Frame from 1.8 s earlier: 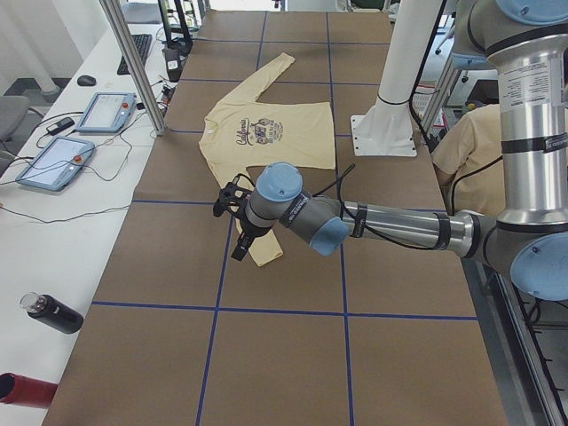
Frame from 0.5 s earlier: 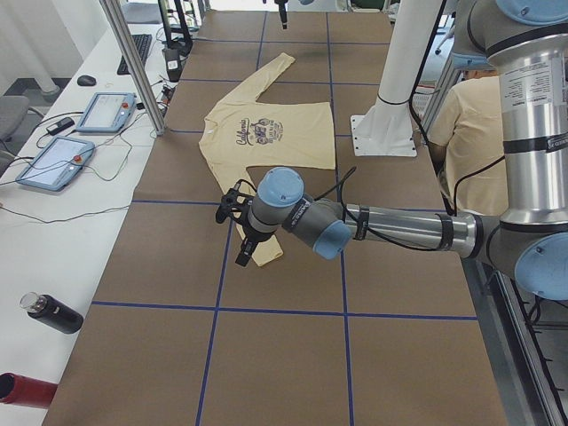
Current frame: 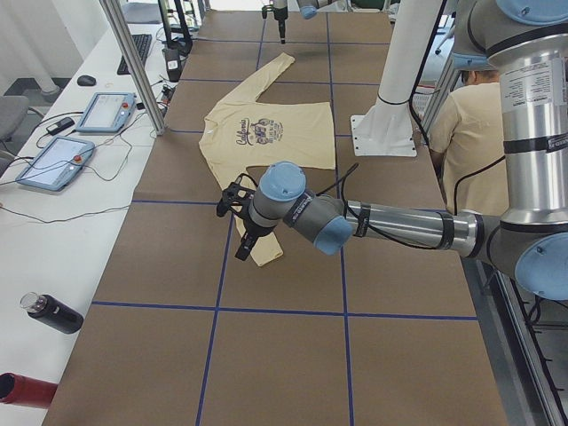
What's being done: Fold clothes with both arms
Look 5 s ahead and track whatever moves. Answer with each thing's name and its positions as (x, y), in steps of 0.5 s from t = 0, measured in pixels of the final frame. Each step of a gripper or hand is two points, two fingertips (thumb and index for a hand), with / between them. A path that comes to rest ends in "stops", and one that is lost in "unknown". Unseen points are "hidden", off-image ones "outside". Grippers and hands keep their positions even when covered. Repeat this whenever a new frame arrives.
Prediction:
robot's right gripper: (284, 44)/(284, 37) (281, 52)/(283, 44) (281, 55)/(284, 48) (283, 57)/(286, 51) (284, 58)/(286, 54) (284, 56)/(284, 56) (270, 53)/(270, 53) (240, 59)/(240, 59) (219, 76)/(219, 76) (222, 98)/(222, 98) (227, 116)/(227, 116)

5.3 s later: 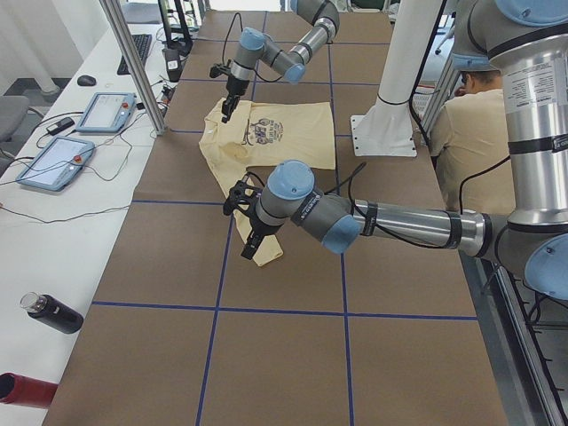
robot's left gripper: (246, 253)/(259, 226) (246, 253)/(259, 227) (254, 250)/(266, 225) (250, 259)/(259, 236) (253, 263)/(259, 247) (257, 265)/(261, 254) (258, 266)/(262, 256) (260, 267)/(263, 257) (260, 267)/(264, 258) (261, 259)/(261, 259) (259, 212)/(259, 212)
robot's right gripper: (225, 122)/(227, 120) (217, 125)/(227, 120) (229, 108)/(240, 104) (242, 94)/(252, 92) (243, 93)/(253, 91) (244, 96)/(254, 94) (245, 98)/(255, 96) (246, 99)/(255, 97) (247, 100)/(256, 97) (247, 100)/(256, 97) (249, 89)/(258, 88)

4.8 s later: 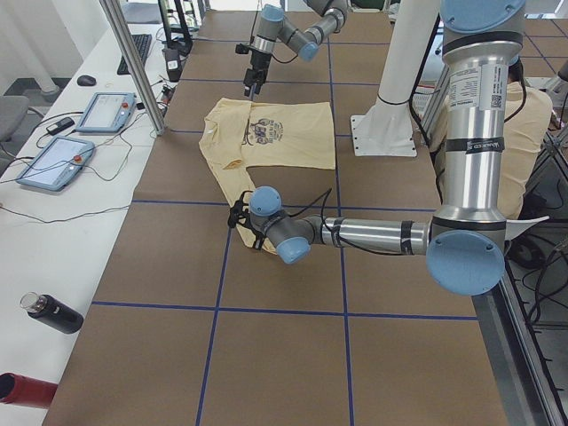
yellow long-sleeve shirt: (260, 145) (261, 141) (263, 138) stops
robot's left gripper: (262, 237)/(262, 237) (257, 168)/(257, 168) (258, 110)/(258, 110) (249, 81)/(249, 81) (242, 76)/(242, 76) (243, 75)/(243, 74) (245, 79)/(244, 63) (254, 94)/(253, 73) (255, 102)/(254, 81) stops
robot's right gripper: (247, 96)/(257, 94) (252, 77)/(261, 76) (256, 65)/(263, 62) (257, 64)/(264, 60) (256, 60)/(263, 56) (257, 45)/(263, 42) (261, 51)/(268, 48) (282, 83)/(292, 82) (316, 107)/(326, 105) (323, 106)/(332, 103) (324, 104)/(333, 100)

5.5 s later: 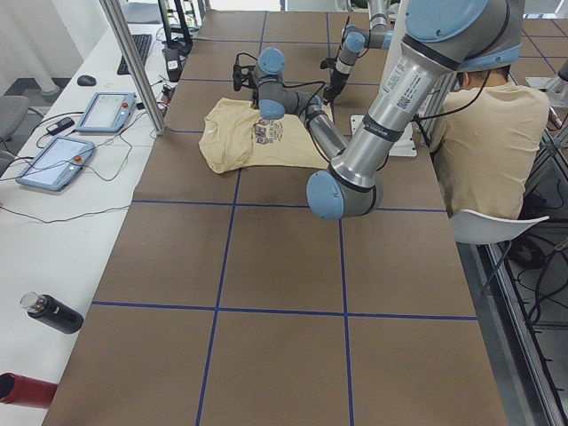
robot's left gripper: (254, 105)/(254, 83) (255, 108)/(254, 87) (276, 136)/(273, 116) (308, 152)/(303, 135) (324, 162)/(319, 149) (332, 168)/(327, 156) (337, 169)/(332, 160) (337, 168)/(334, 162) (337, 169)/(334, 164) (336, 165)/(335, 165) (338, 158)/(338, 158)

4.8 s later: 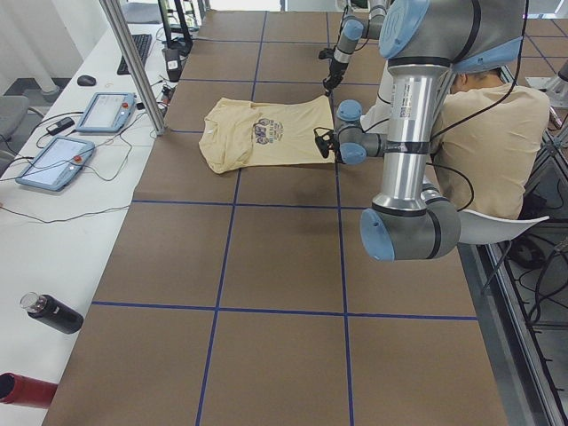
yellow long-sleeve shirt: (266, 133) (272, 131) (277, 130) (281, 129) (282, 129) (272, 132) (263, 134) (261, 135) stops
robot's left gripper: (337, 162)/(337, 161) (341, 153)/(341, 153) (353, 142)/(353, 142) (355, 135)/(355, 135) (352, 130)/(352, 130) (318, 127)/(318, 127) (287, 130)/(287, 130) (254, 135)/(254, 135) (236, 150)/(236, 150) (229, 159)/(229, 159) (228, 161)/(227, 160)
robot's right gripper: (327, 96)/(327, 96) (329, 92)/(329, 92) (338, 83)/(338, 83) (344, 77)/(344, 77) (337, 73)/(337, 73) (306, 74)/(306, 74) (274, 68)/(274, 68) (246, 78)/(246, 78) (235, 91)/(235, 91) (232, 96)/(232, 95) (231, 96)/(231, 96)

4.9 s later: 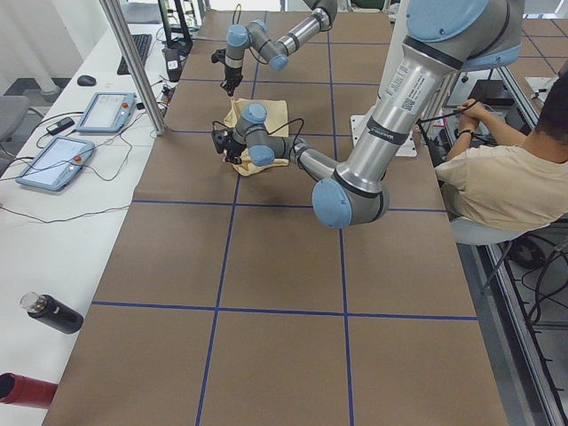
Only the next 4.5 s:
human hand on the left: (475, 112)/(469, 106) (475, 113)/(469, 108) (476, 114)/(469, 109) (475, 121)/(468, 115) (476, 133)/(469, 126) (482, 146)/(476, 140) (485, 155)/(479, 148) (486, 160)/(481, 152) (487, 164)/(483, 156) (487, 168)/(484, 160)
human hand on the right: (462, 112)/(457, 107) (463, 113)/(458, 108) (465, 114)/(460, 110) (467, 120)/(463, 116) (472, 132)/(467, 126) (477, 146)/(473, 140) (480, 154)/(473, 148) (481, 160)/(474, 153) (483, 166)/(478, 158) (485, 171)/(481, 163)
robot's left gripper: (228, 161)/(227, 160) (228, 164)/(227, 158) (230, 160)/(225, 144) (233, 151)/(228, 131) (234, 147)/(229, 127) (236, 144)/(231, 124) stops
robot's right gripper: (231, 96)/(232, 96) (224, 97)/(234, 92) (223, 91)/(236, 85) (249, 78)/(263, 75) (267, 85)/(281, 83) (273, 95)/(287, 93) (278, 101)/(291, 99) (276, 102)/(289, 100) (276, 103)/(288, 101) (280, 104)/(283, 103)

